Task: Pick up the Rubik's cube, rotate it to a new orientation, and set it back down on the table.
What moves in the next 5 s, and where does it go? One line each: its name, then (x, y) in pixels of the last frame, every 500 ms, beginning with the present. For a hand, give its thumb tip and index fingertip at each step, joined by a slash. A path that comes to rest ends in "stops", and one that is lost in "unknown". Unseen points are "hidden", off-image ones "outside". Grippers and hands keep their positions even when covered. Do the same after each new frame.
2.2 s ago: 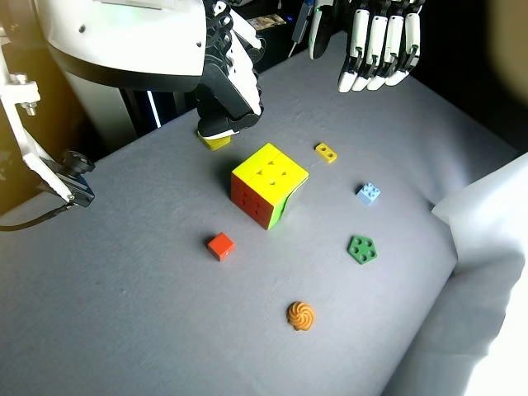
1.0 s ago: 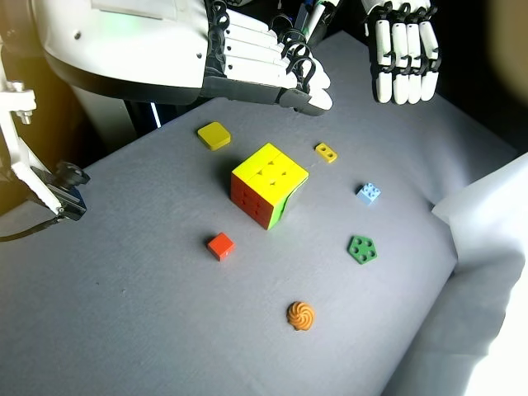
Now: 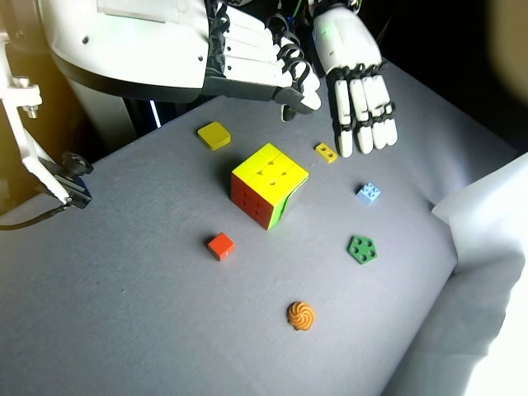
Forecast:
right robot hand: (286, 119)/(346, 155) (269, 129)/(326, 173) (261, 142)/(318, 189) (257, 150)/(312, 198) (255, 154)/(306, 203) (252, 158)/(302, 207) (249, 160)/(302, 210) (247, 162)/(303, 214) (246, 163)/(304, 216) stops

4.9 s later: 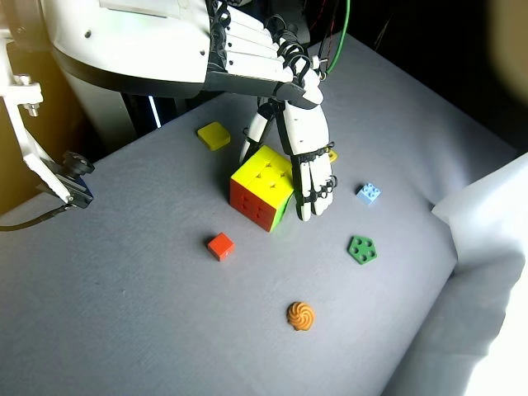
Rubik's cube: (266, 187) (266, 191) (267, 188) (273, 182) (287, 175) (289, 173) stops
left robot hand: (219, 59)/(314, 77) (219, 59)/(314, 77) (220, 65)/(318, 82) (219, 75)/(325, 93) (215, 81)/(328, 101) (201, 108)/(308, 108) (185, 140)/(283, 115) (175, 166)/(265, 121) (190, 171)/(271, 129) (192, 173)/(271, 132) (194, 176)/(270, 135)
right robot hand: (244, 165)/(304, 219) (243, 166)/(301, 215) (243, 164)/(296, 211) (248, 157)/(304, 205) (259, 148)/(322, 199) (261, 144)/(326, 196) (260, 142)/(325, 195) (259, 140)/(325, 195) stops

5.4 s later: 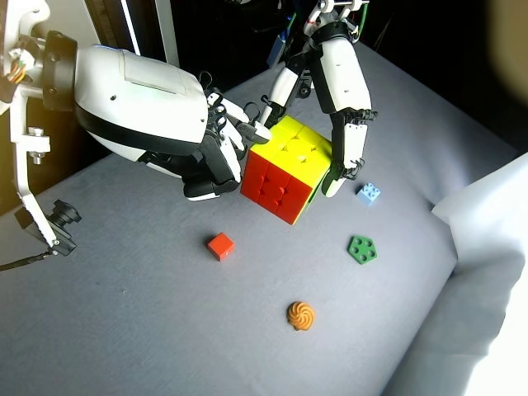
Rubik's cube: (288, 169) (288, 169) (289, 168) (289, 168) (291, 168) (298, 167) (306, 167) (309, 167) (311, 167) (320, 167) (314, 168)
left robot hand: (196, 178)/(270, 138) (195, 180)/(270, 139) (194, 181)/(271, 141) (191, 183)/(268, 144) (187, 186)/(259, 148) (191, 192)/(257, 158) (199, 200)/(259, 175) (207, 204)/(262, 181) (216, 206)/(266, 181) (233, 184)/(286, 144) (231, 186)/(294, 142)
right robot hand: (259, 137)/(327, 195) (259, 137)/(326, 194) (259, 136)/(326, 194) (260, 137)/(327, 194) (261, 138)/(330, 193) (267, 141)/(339, 193) (274, 142)/(348, 191) (276, 143)/(351, 191) (276, 143)/(352, 191) (282, 141)/(362, 190) (279, 140)/(355, 190)

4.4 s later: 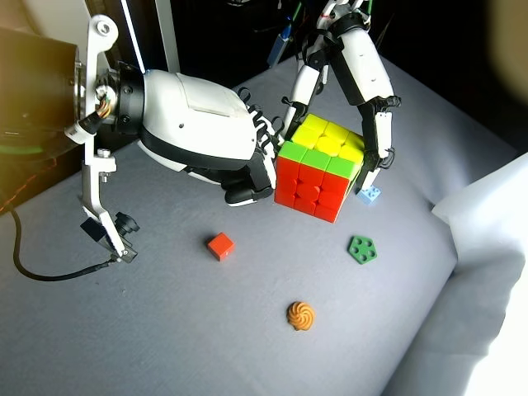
Rubik's cube: (319, 167) (321, 167) (288, 168) (285, 170) (282, 172) (275, 177) (271, 178) (269, 181) (269, 185) (255, 182) (252, 181)
left robot hand: (233, 185)/(285, 145) (234, 183)/(290, 140) (218, 198)/(314, 151) (213, 198)/(307, 151) (208, 198)/(300, 151) (204, 199)/(295, 152) (203, 199)/(293, 151) (204, 198)/(292, 150) (205, 197)/(293, 148) (205, 197)/(292, 148) (203, 182)/(279, 134)
right robot hand: (282, 141)/(361, 190) (284, 141)/(363, 190) (260, 134)/(322, 193) (261, 140)/(319, 195) (261, 145)/(316, 197) (259, 150)/(307, 200) (257, 151)/(303, 200) (258, 149)/(305, 202) (259, 142)/(311, 204) (251, 134)/(322, 204) (252, 117)/(341, 189)

